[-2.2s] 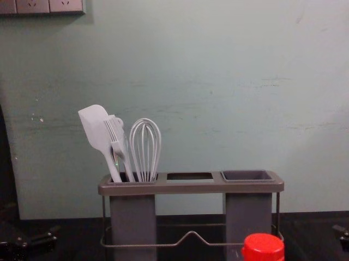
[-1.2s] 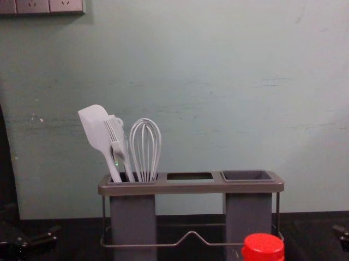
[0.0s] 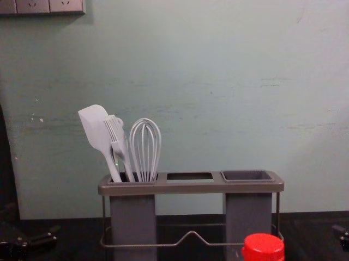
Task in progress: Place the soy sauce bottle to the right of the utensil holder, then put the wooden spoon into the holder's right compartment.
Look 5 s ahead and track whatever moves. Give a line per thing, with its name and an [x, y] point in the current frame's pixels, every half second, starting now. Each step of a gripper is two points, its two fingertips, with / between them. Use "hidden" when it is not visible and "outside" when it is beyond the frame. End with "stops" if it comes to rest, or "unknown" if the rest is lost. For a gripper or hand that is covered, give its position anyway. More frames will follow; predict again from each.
soy sauce bottle with red cap: [263, 250] [263, 250] [263, 250] [263, 250] [263, 250] [263, 250] [263, 250] [263, 250] [263, 250] [264, 249] [283, 246]
robot's right gripper: [338, 232]/outside [348, 211]/outside outside outside outside outside/[343, 247] outside/[291, 243] outside/[256, 239] outside/[247, 236] outside/[245, 241] outside/[245, 249]

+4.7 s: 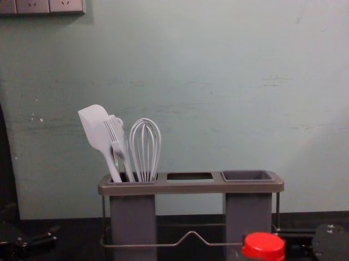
soy sauce bottle with red cap: [264, 248] [295, 245] [326, 241] [344, 235] [342, 226] [334, 215] [324, 216] [318, 217] [315, 218] stops
robot's right gripper: outside/[244, 245] outside/[248, 243] [293, 205]/[296, 190] outside outside [327, 172]/[335, 167] [312, 178]/[321, 174] [305, 180]/[314, 175] [303, 181]/[315, 174] [299, 184]/[321, 171] [300, 183]/[323, 170]

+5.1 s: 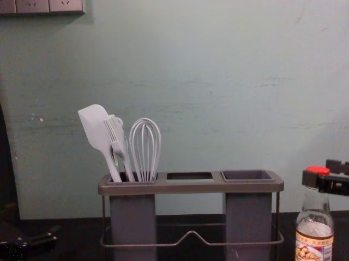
robot's right gripper: [303, 180]/[325, 168] [337, 154]/outside outside [346, 256]/[347, 219] outside outside outside outside outside outside outside

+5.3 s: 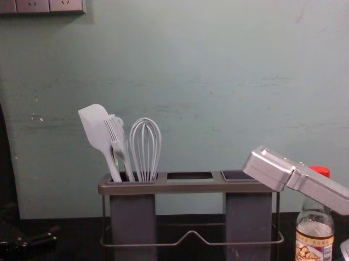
wooden spoon: hidden hidden [241, 247] [253, 211] [273, 151] [274, 107] [255, 88] [233, 90] [218, 105] [222, 125] [229, 143]
robot's right gripper: outside outside outside [227, 209]/[244, 187] [225, 120]/[242, 113] [227, 61]/[247, 58] [215, 44]/[236, 40] [198, 50]/[219, 48] [181, 64]/[203, 61] [186, 88]/[207, 84] [194, 104]/[214, 100]

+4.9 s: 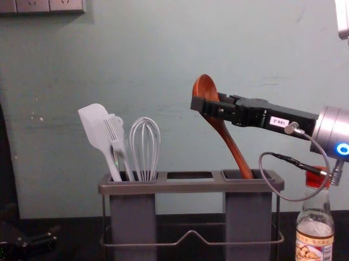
wooden spoon: [228, 141] [230, 151] [232, 160] [233, 168] [235, 177] [236, 183] stops
robot's right gripper: [193, 103]/[213, 98] [198, 115]/[218, 110] [201, 124]/[220, 119] [203, 131]/[222, 126] [202, 131]/[222, 126] [201, 131]/[224, 125] [206, 118]/[229, 112] [229, 92]/[255, 90] [284, 96]/[312, 96] [335, 165]/outside [341, 227]/outside

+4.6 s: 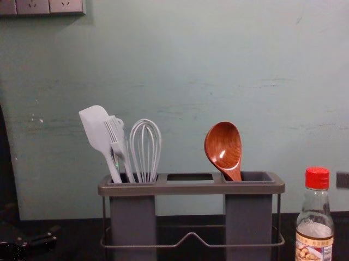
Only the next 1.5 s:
robot's right gripper: [339, 180]/outside [338, 233]/outside [329, 243]/outside [329, 242]/outside

